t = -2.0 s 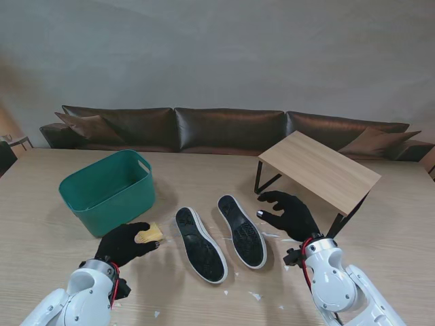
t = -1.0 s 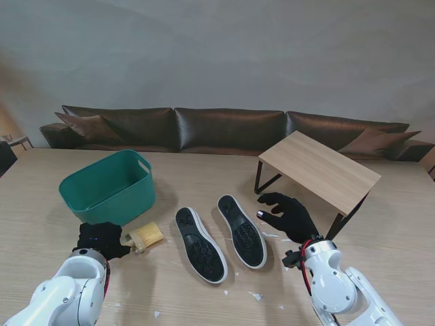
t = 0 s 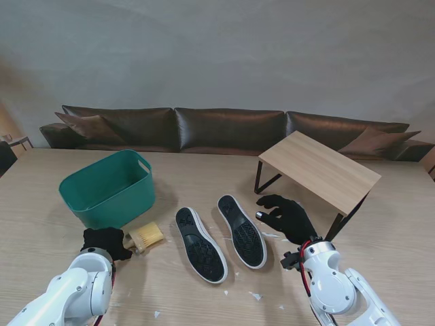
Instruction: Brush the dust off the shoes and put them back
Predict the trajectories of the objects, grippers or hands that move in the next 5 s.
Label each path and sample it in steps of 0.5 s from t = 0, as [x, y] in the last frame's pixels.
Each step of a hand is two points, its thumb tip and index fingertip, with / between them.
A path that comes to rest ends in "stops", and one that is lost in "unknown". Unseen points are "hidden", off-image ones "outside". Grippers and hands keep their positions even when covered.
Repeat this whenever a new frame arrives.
wooden brush with yellow bristles: [141, 238] [141, 238] [144, 240] [146, 242] [146, 243] [147, 244] [147, 244] [148, 245] [148, 246] stops
left hand: [131, 255]/[122, 235] [130, 253]/[128, 235] [132, 251]/[134, 231] [133, 251]/[137, 231] [132, 252]/[137, 233] [131, 253]/[137, 236] [131, 254]/[137, 237] [132, 256]/[137, 239] [133, 259]/[136, 242] stops
right hand: [257, 215]/[257, 202] [257, 215]/[257, 202] [257, 213]/[257, 202] [258, 213]/[257, 202] [258, 213]/[257, 203] [258, 213]/[256, 204] [256, 214]/[256, 206] [255, 216]/[255, 208] [255, 217]/[254, 209] stops

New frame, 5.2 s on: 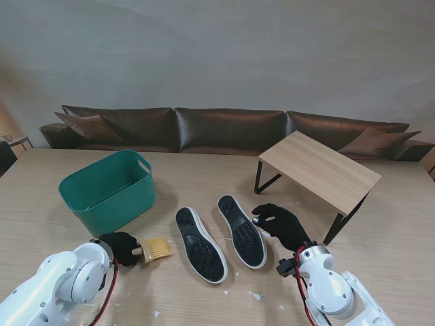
wooden brush with yellow bristles: [149, 250] [149, 250] [157, 238] [172, 221] [175, 223] [174, 230] [178, 234] [185, 235] [187, 240] [180, 248] [170, 253]
left hand: [137, 260]/[138, 244] [139, 258]/[139, 244] [147, 248]/[146, 234] [165, 231]/[162, 218] [168, 233]/[165, 220] [166, 240]/[163, 227] [170, 243]/[167, 230] [177, 244]/[174, 230] [179, 249]/[176, 234] [170, 258]/[167, 243] [158, 262]/[156, 248]

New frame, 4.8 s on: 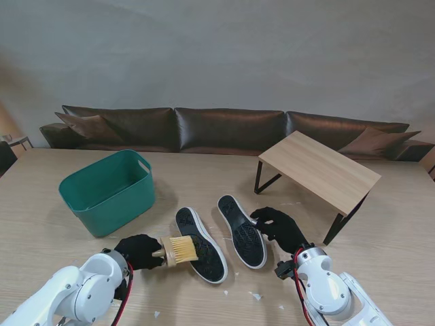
wooden brush with yellow bristles: [174, 251] [163, 255] [177, 238] [191, 221] [205, 203] [209, 204] [213, 204] [212, 202] [209, 204] [216, 205] [224, 207]
left hand: [163, 261]/[160, 247] [152, 264]/[150, 250] [166, 247]/[165, 233] [182, 228]/[181, 215] [197, 210]/[196, 198] [200, 210]/[200, 198] [203, 211]/[204, 198] [203, 209]/[204, 196] [200, 209]/[201, 196] [206, 211]/[208, 198] [213, 212]/[216, 199]
right hand: [253, 222]/[250, 217] [253, 223]/[250, 217] [255, 219]/[253, 213] [256, 215]/[256, 208] [258, 211]/[258, 204] stops

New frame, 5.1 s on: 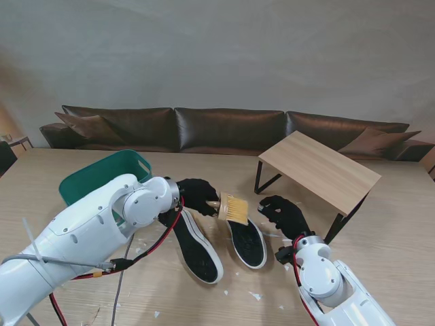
wooden brush with yellow bristles: [226, 207] [228, 216] [224, 219] [218, 214] [212, 208] [227, 209] [232, 221] [228, 222] [216, 217] [213, 214] [210, 200]
left hand: [215, 213]/[217, 200] [217, 220]/[221, 206] [211, 221]/[217, 208] [206, 217]/[211, 204] [202, 213]/[206, 200] [216, 215]/[219, 201] [221, 226]/[225, 211] [217, 225]/[221, 211] [204, 221]/[208, 207] [202, 218]/[205, 205] [201, 206]/[202, 194]

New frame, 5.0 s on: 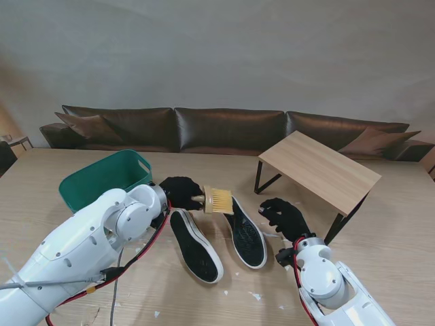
wooden brush with yellow bristles: [210, 200] [170, 184] [129, 174] [115, 180] [105, 185] [107, 188] [107, 192] hidden hidden hidden hidden
left hand: [201, 206]/[202, 194] [161, 193]/[160, 180] [119, 185]/[116, 171] [105, 191]/[102, 177] [96, 196]/[92, 183] [100, 198]/[94, 184] [104, 198]/[95, 185] [106, 198]/[97, 185] [127, 194]/[120, 179] [161, 196]/[160, 179] [187, 223]/[200, 203]

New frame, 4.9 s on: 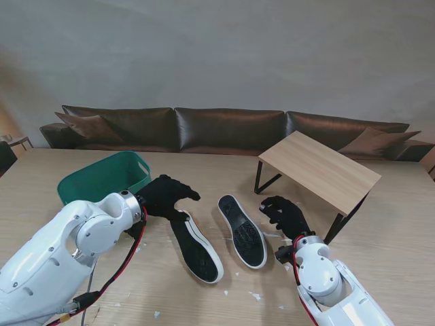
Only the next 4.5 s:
sneaker with black sole and white rim: [197, 246] [197, 246] [197, 246] [197, 246] [195, 246] [189, 250] [187, 247] [190, 233] [192, 219] [197, 218]
left hand: [188, 218]/[199, 198] [184, 245]/[203, 223] [182, 248]/[201, 223] [181, 251]/[198, 224] [179, 254]/[195, 225] [172, 259]/[187, 229] [169, 257]/[183, 226] [174, 243]/[186, 212] [179, 229]/[190, 197] [185, 228]/[196, 195]
right hand: [261, 208]/[262, 202] [262, 204]/[264, 198] [263, 203]/[265, 198] [264, 202]/[265, 197] [264, 201]/[266, 195] [264, 198]/[268, 190] [255, 201]/[259, 188] [229, 215]/[232, 188] [204, 229]/[205, 188] [197, 234]/[199, 195]

